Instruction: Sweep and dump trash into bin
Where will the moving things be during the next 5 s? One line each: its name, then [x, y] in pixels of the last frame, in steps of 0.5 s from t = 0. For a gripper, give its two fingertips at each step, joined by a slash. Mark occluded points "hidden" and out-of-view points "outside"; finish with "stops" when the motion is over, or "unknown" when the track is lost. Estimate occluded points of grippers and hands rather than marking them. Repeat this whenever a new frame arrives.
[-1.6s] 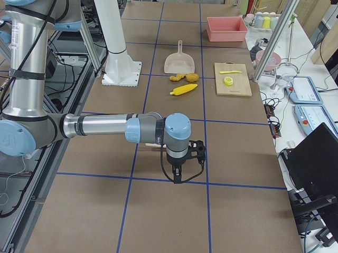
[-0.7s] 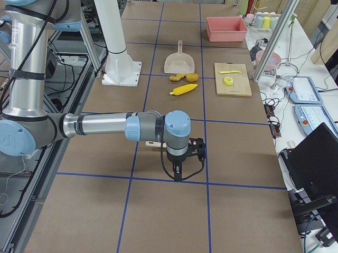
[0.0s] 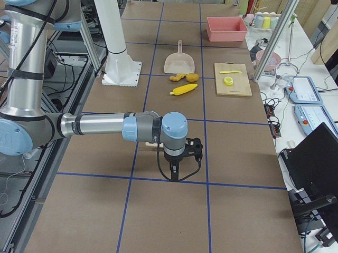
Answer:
robot's left gripper: outside outside outside outside/[191, 2] [201, 11]/[194, 15] [198, 25]/[188, 27] [195, 31]/[184, 31] [194, 32]/[183, 33] [193, 35]/[182, 35] [188, 42]/[178, 42] [183, 48]/[172, 47]
robot's right gripper: [173, 158]/[174, 177] [174, 158]/[175, 177] [173, 159]/[174, 178] [173, 152]/[172, 170] [168, 134]/[167, 150] [157, 136]/[156, 152] [156, 136]/[154, 150] [156, 137]/[153, 151] [156, 135]/[153, 149] [155, 136]/[152, 149] [154, 138]/[152, 150]

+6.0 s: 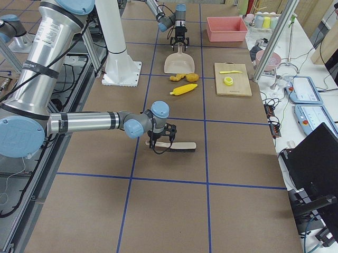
beige hand brush with black bristles: [173, 147] [173, 142] [174, 131] [176, 118] [178, 107] [178, 100] [178, 96] [177, 91] [177, 87] [178, 84] [178, 81]
yellow corn cob: [184, 90] [184, 90] [184, 90] [184, 90] [184, 90] [184, 89] [184, 88] [184, 87] [184, 84] [183, 81] [182, 80]
robot's right gripper: [152, 142]/[151, 148] [152, 139]/[151, 143] [153, 121]/[153, 125] [155, 114]/[156, 117] [158, 105]/[158, 109] [159, 97]/[160, 100] [159, 92]/[159, 95] [157, 89]/[157, 92] [158, 85]/[158, 88] [159, 82]/[159, 85] [159, 78]/[159, 81]

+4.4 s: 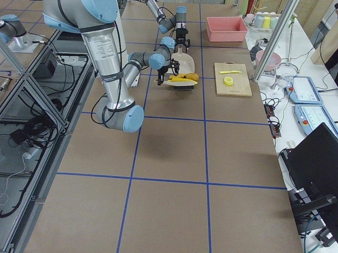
beige hand brush with black bristles: [178, 84] [178, 81] [177, 78] [177, 76] [177, 73] [180, 73] [184, 74] [188, 76] [193, 78] [192, 76] [190, 73]
yellow-brown potato: [192, 77] [193, 76] [193, 75] [193, 74] [194, 74] [193, 74] [193, 73] [193, 73] [193, 73] [191, 71] [189, 69]
robot's right gripper: [159, 83]/[159, 86] [159, 79]/[159, 82] [158, 76]/[159, 79] [158, 74]/[158, 76] [159, 72]/[159, 74] [160, 70]/[160, 73] [166, 71]/[166, 73] [171, 75]/[172, 78] [176, 81]/[177, 84] [177, 83]/[179, 85] [173, 79]/[175, 81]

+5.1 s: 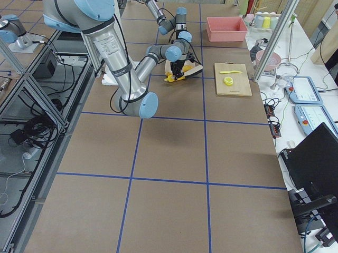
beige hand brush with black bristles: [190, 73] [192, 75] [192, 76] [185, 78] [177, 80] [171, 80] [166, 77] [168, 73] [170, 68] [172, 65] [173, 66]
yellow corn cob: [177, 78] [178, 78] [178, 77] [178, 77] [178, 77] [178, 76] [178, 76] [180, 74] [182, 70] [183, 67] [183, 67]
knobbly yellow ginger root: [175, 74] [175, 74] [175, 74] [175, 74] [175, 74] [175, 74] [175, 73] [176, 70] [178, 66] [179, 63] [179, 63]
robot's right gripper: [173, 78]/[175, 81] [175, 80]/[177, 82] [176, 80]/[178, 83] [168, 79]/[168, 81] [159, 74]/[159, 77] [152, 73]/[151, 75] [148, 70]/[148, 73] [153, 68]/[152, 70] [156, 61]/[155, 64] [156, 58]/[156, 60] [156, 55]/[156, 58]

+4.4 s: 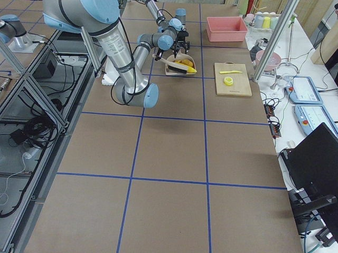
beige hand brush with black bristles: [172, 65] [173, 66] [173, 67] [173, 69] [174, 85] [176, 100] [174, 118] [172, 137] [172, 153] [172, 157] [171, 159]
beige dustpan: [180, 63] [181, 63] [181, 63] [182, 63] [182, 62] [182, 62] [182, 61] [182, 60] [187, 57] [198, 46] [206, 31]
yellow corn cob: [183, 67] [183, 67] [184, 67] [184, 67] [184, 68] [184, 68] [185, 67] [186, 65] [191, 61] [202, 48] [211, 32]
yellow-brown potato: [187, 63] [187, 63] [188, 63] [188, 62] [188, 62] [188, 62] [189, 61] [189, 59] [194, 55] hidden hidden
knobbly yellow ginger root: [179, 63] [179, 63] [179, 63] [180, 63] [180, 63] [180, 63] [180, 62] [180, 60] [185, 57] hidden hidden
robot's left gripper: [185, 57]/[175, 57] [185, 57]/[175, 57] [185, 57]/[175, 57] [185, 57]/[175, 57] [185, 57]/[175, 57] [184, 57]/[175, 57] [181, 58]/[178, 58] [181, 57]/[177, 57] [185, 53]/[181, 53] [196, 43]/[192, 43] [203, 27]/[201, 27]
robot's right gripper: [156, 58]/[156, 61] [156, 55]/[156, 58] [156, 58]/[155, 61] [156, 61]/[156, 64] [159, 72]/[158, 75] [156, 93]/[156, 96] [152, 119]/[151, 123] [149, 138]/[148, 142] [149, 150]/[149, 154] [149, 155]/[149, 160] [149, 156]/[149, 161]

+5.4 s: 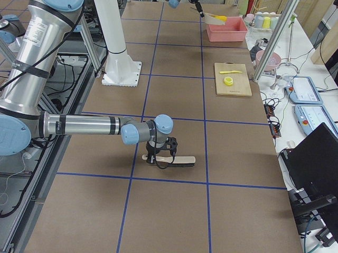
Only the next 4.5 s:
beige dustpan: [213, 19] [213, 13] [213, 10] [214, 9] [215, 9] [215, 8] [216, 7] [218, 6] [223, 5] [224, 8]
yellow corn cob: [219, 18] [219, 22] [218, 25] [216, 27] [213, 29] stops
robot's left gripper: [203, 19]/[203, 19] [200, 13]/[201, 12] [202, 7]/[204, 6] [203, 6]/[205, 5] [203, 6]/[205, 4] [203, 5]/[205, 4] [203, 5]/[205, 4] [205, 6]/[205, 5] [211, 5]/[209, 5] [215, 7]/[212, 9]
robot's right gripper: [149, 157]/[148, 162] [149, 157]/[148, 162] [148, 157]/[148, 162] [150, 153]/[149, 164] [155, 152]/[153, 168] [150, 160]/[147, 178] [147, 162]/[143, 181] [148, 162]/[145, 181] stops

